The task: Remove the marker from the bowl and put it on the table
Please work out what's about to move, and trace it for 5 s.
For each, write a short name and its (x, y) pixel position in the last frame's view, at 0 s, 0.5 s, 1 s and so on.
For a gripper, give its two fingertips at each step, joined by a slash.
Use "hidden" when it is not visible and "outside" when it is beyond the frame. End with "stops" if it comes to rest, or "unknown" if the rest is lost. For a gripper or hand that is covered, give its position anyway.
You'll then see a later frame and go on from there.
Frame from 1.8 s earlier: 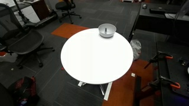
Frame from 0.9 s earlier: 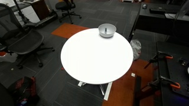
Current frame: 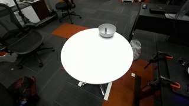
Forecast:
gripper: outside outside (140, 5)/(126, 5) (134, 12)/(121, 12) (128, 17)/(116, 18) (127, 18)/(115, 19) (125, 20)/(114, 20) (120, 22)/(110, 22) (116, 24)/(106, 23) (113, 28)/(103, 27) (111, 30)/(103, 29)

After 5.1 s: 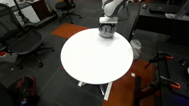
teal and black marker: (106, 31) (106, 31) (105, 31) (107, 29) (112, 22) (117, 17) (120, 19) (121, 27) (121, 34) (119, 42) (118, 47)
gripper: (111, 30)/(102, 30) (109, 31)/(102, 31) (107, 32)/(105, 32) (108, 28)/(106, 28) (112, 20)/(110, 20) (117, 15)/(115, 15) (120, 15)/(118, 15) (120, 23)/(118, 23) (117, 30)/(115, 31) (115, 38)/(113, 39) (115, 44)/(113, 45)

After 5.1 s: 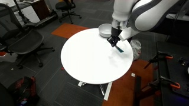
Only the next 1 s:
teal and black marker: (118, 49) (117, 52) (117, 53)
gripper: (115, 45)/(113, 46) (113, 49)/(112, 50) (115, 48)/(110, 51)

